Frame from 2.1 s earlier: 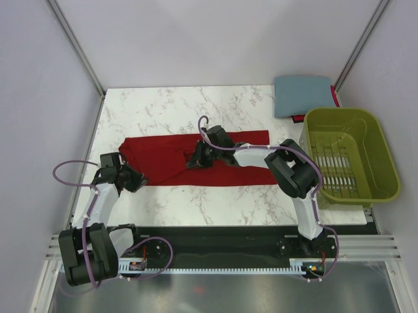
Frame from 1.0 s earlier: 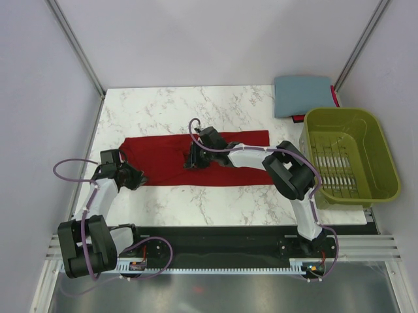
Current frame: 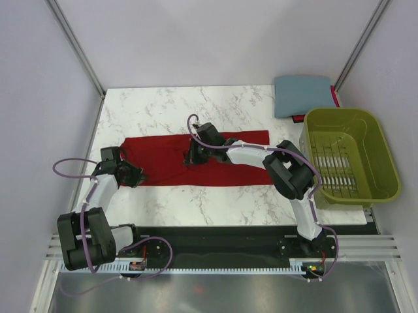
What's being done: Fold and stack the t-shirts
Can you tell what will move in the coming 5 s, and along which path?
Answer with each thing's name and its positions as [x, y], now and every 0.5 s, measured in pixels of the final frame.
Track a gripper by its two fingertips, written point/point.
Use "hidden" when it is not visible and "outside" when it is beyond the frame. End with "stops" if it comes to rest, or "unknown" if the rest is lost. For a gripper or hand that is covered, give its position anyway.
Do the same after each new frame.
robot's left gripper: [146, 176]/[146, 176] [146, 176]/[146, 176] [146, 175]/[146, 175] [146, 175]/[146, 175] [143, 176]/[143, 176] [144, 170]/[144, 170] [145, 164]/[145, 164] stops
robot's right gripper: [184, 164]/[184, 164] [185, 164]/[188, 164] [184, 167]/[187, 167] [186, 168]/[186, 168] [185, 156]/[185, 156] [183, 157]/[186, 158] [183, 165]/[190, 166] [182, 168]/[189, 168] stops

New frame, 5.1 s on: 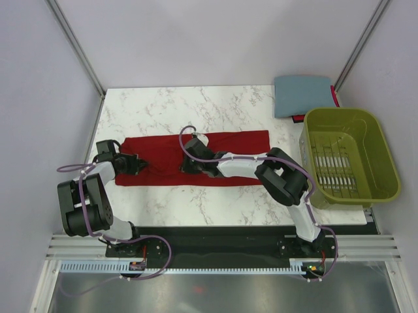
robot's left gripper: [148, 162]/[148, 162] [148, 162]/[148, 162] [149, 165]/[149, 165] [147, 159]/[147, 159] [148, 156]/[148, 156] [147, 156]/[147, 156] [147, 156]/[147, 156] [146, 155]/[146, 155] [145, 154]/[145, 154] [142, 155]/[142, 155] [137, 158]/[135, 151]
robot's right gripper: [180, 169]/[180, 169] [182, 155]/[182, 155] [177, 153]/[180, 154] [175, 167]/[184, 158] [168, 179]/[172, 169] [176, 173]/[176, 172] [174, 173]/[175, 169] [172, 168]/[172, 168] [174, 154]/[174, 154] [174, 148]/[174, 148] [173, 143]/[176, 140]

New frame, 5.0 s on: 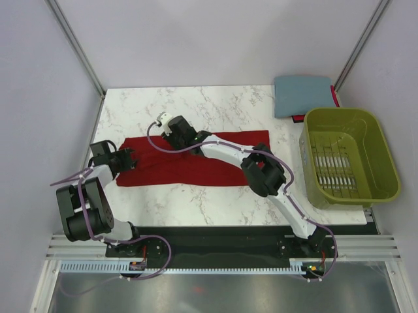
red t-shirt: [197, 159] [197, 159] [197, 159] [197, 159] [197, 159] [197, 159] [194, 159] [190, 158] [189, 158] [189, 157] [191, 151]
robot's left gripper: [137, 158]/[135, 151] [134, 154]/[134, 147] [142, 160]/[142, 155] [142, 164]/[142, 159] [132, 153]/[134, 147] [129, 169]/[130, 168] [124, 170]/[124, 169] [118, 159]/[119, 157] [121, 138]/[121, 138] [136, 153]/[136, 153] [138, 130]/[138, 130]
robot's right gripper: [173, 144]/[176, 141] [171, 151]/[178, 146] [171, 156]/[178, 151] [179, 152]/[180, 151] [182, 152]/[187, 149] [193, 148]/[200, 145] [207, 148]/[215, 145] [218, 149]/[227, 146] [225, 153]/[234, 152] [227, 155]/[236, 153] [232, 150]/[242, 149]

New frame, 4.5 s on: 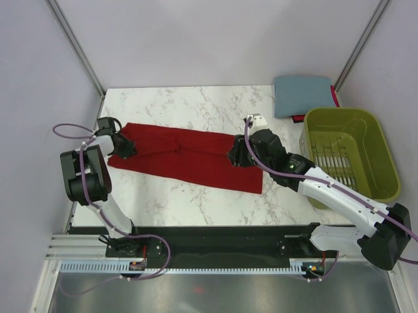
red t-shirt: [189, 157] [191, 150] [193, 147] [193, 147] [193, 147] [192, 149] [191, 155] [191, 155] [191, 155] [196, 155] [204, 157]
robot's left gripper: [136, 152]/[136, 152] [139, 128]/[139, 128] [148, 111]/[148, 111] [202, 138]/[202, 138] [223, 181]/[223, 181] [221, 192]/[221, 192] [195, 210]/[195, 210] [171, 154]/[171, 154] [144, 139]/[144, 139] [146, 133]/[146, 133] [169, 126]/[169, 126]
robot's right gripper: [227, 155]/[236, 153] [232, 150]/[242, 149] [235, 152]/[245, 151] [248, 163]/[258, 162] [261, 176]/[271, 175] [264, 179]/[274, 178] [253, 183]/[263, 180] [246, 167]/[255, 165] [246, 164]/[254, 162] [253, 173]/[253, 173] [254, 192]/[254, 192]

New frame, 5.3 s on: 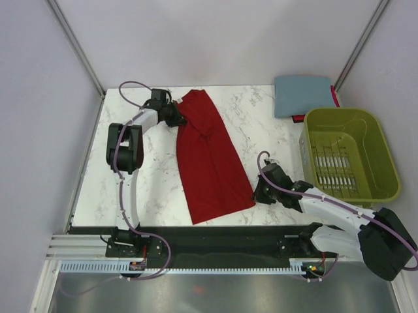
robot's left gripper: [186, 123]/[186, 123] [195, 119]/[195, 119] [199, 117]/[199, 117] [180, 116]/[181, 116] [188, 169]/[189, 169] [179, 210]/[184, 208] [181, 208]/[186, 207] [183, 206]/[188, 205] [181, 203]/[186, 202] [180, 185]/[185, 184] [179, 188]/[184, 187]
robot's right gripper: [251, 199]/[251, 199] [244, 201]/[244, 201] [238, 203]/[238, 203] [238, 198]/[244, 199] [238, 193]/[244, 193] [227, 196]/[233, 196] [214, 199]/[219, 199] [223, 200]/[227, 200] [221, 200]/[226, 200] [218, 201]/[222, 201] [218, 200]/[218, 200]

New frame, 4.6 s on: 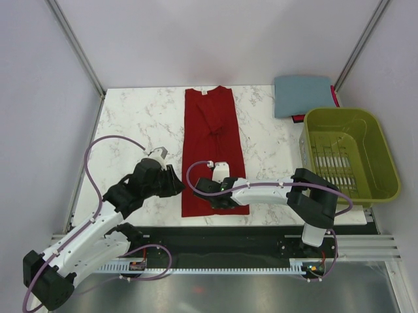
robot's left gripper: [179, 186]/[184, 186] [179, 188]/[184, 187] [178, 187]/[184, 187] [180, 199]/[186, 198] [177, 201]/[188, 199] [177, 206]/[184, 205] [180, 208]/[183, 207] [184, 208]/[184, 208] [184, 208]/[184, 208] [184, 208]/[184, 208] [180, 211]/[185, 210]
robot's right gripper: [219, 201]/[220, 201] [217, 200]/[217, 200] [216, 201]/[216, 201] [208, 199]/[213, 198] [212, 201]/[214, 201] [213, 202]/[213, 202] [209, 198]/[212, 198] [240, 201]/[247, 201] [246, 209]/[254, 210] [246, 213]/[248, 213] [247, 213]/[247, 213]

